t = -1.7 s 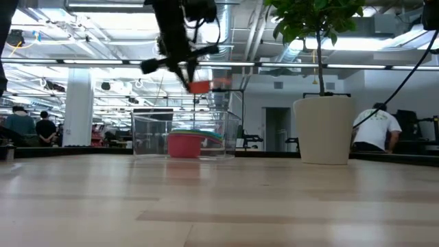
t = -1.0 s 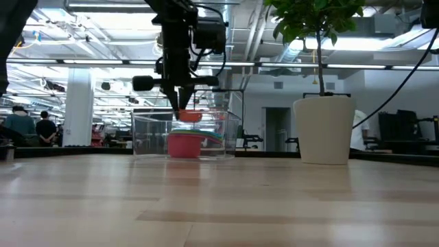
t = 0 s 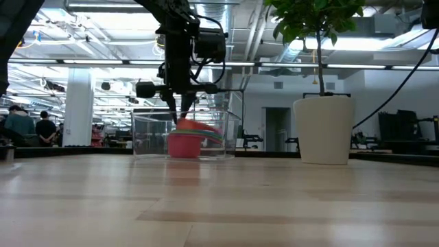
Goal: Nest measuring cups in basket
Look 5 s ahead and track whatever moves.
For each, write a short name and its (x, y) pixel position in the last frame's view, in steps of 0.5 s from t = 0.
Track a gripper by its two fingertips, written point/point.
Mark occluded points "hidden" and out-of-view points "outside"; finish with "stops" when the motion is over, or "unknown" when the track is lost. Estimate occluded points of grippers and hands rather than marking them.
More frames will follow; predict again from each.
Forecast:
purple measuring cup: hidden hidden hidden hidden hidden hidden (1, 169) (3, 166) (71, 163) (122, 161) (167, 164)
robot's left gripper: (177, 123)/(181, 123) (187, 116)/(194, 116) (145, 63)/(145, 61) (14, 63)/(14, 65) outside outside outside outside (47, 161)/(47, 161) (63, 121)/(63, 121) (81, 157)/(81, 157)
robot's right gripper: outside outside outside (436, 109)/(438, 111) (379, 98)/(383, 102) (376, 97)/(380, 102) (404, 100)/(407, 105) (410, 100)/(413, 104) (415, 103)/(417, 108) stops

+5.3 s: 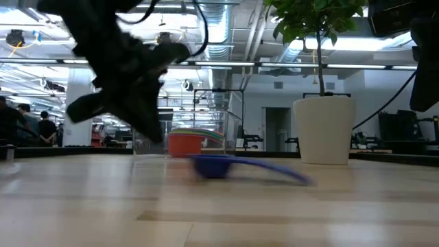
purple measuring cup: (235, 167) (303, 171) (303, 171) (303, 171) (303, 171) (303, 171) (294, 168) (284, 165) (270, 164) (255, 162) (240, 161)
robot's left gripper: (160, 143)/(160, 143) (101, 114)/(101, 114) (16, 95)/(16, 95) (2, 92)/(2, 92) (1, 93)/(1, 93) (3, 93)/(3, 93) (5, 93)/(5, 93) (7, 93)/(7, 93) (14, 93)/(14, 93) (130, 84)/(130, 84) (239, 88)/(240, 87)
robot's right gripper: (417, 105)/(418, 110) (407, 98)/(408, 103) (266, 75)/(266, 82) (358, 139)/(358, 140) outside (342, 153)/(342, 153) (314, 143)/(314, 143) (303, 183)/(303, 183) (261, 127)/(262, 127) (426, 121)/(427, 121) outside

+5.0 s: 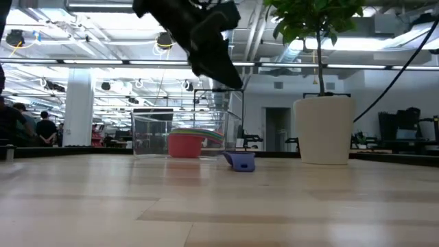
purple measuring cup: (240, 161) (240, 161) (240, 161) (243, 161) (253, 162) (249, 143) (237, 54) (208, 65) (192, 109) (189, 123) (188, 130)
robot's left gripper: (239, 88)/(240, 87) (245, 103)/(244, 106) (228, 134)/(219, 138) (227, 147)/(217, 151) (243, 162)/(233, 166) (234, 168)/(233, 169) (222, 57)/(222, 57) (204, 66)/(204, 66) (182, 111)/(182, 111) (178, 119)/(178, 119) (180, 120)/(180, 121)

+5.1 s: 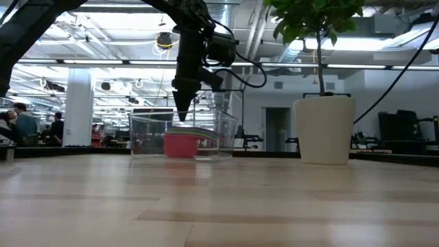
coral measuring cup: (189, 134) (189, 134) (189, 134) (185, 133) (181, 133) stops
clear plastic basket: (182, 135) (182, 135) (182, 135) (178, 135) (174, 134) stops
large red measuring cup: (185, 145) (185, 145) (185, 145) (180, 145) (176, 145) stops
blue measuring cup: (187, 139) (187, 139) (187, 139) (183, 139) (179, 139) stops
green measuring cup: (189, 137) (189, 137) (189, 137) (185, 136) (181, 136) stops
robot's left gripper: (182, 120)/(181, 121) (171, 111)/(171, 112) (161, 114)/(161, 116) (141, 123)/(141, 125) (138, 119)/(138, 121) (153, 39)/(154, 39) outside outside (85, 31)/(80, 23) (108, 46)/(104, 40) (112, 74)/(109, 69)
robot's right gripper: outside outside outside outside outside outside outside outside (408, 12)/(406, 15) (401, 15)/(399, 18) (397, 17)/(395, 20)

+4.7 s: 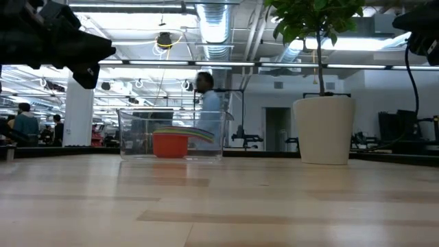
robot's left gripper: (114, 50)/(110, 46) (112, 74)/(109, 70) (112, 74)/(109, 70) (112, 74)/(109, 70) (112, 74)/(109, 70) (112, 74)/(109, 70) (112, 74)/(110, 70) (112, 74)/(110, 69) (111, 57)/(108, 52) stops
robot's right gripper: (397, 17)/(395, 20) (396, 17)/(394, 20) (385, 41)/(384, 43) (365, 35)/(362, 37) (353, 49)/(351, 51) (361, 50)/(359, 51) (369, 46)/(366, 48) stops

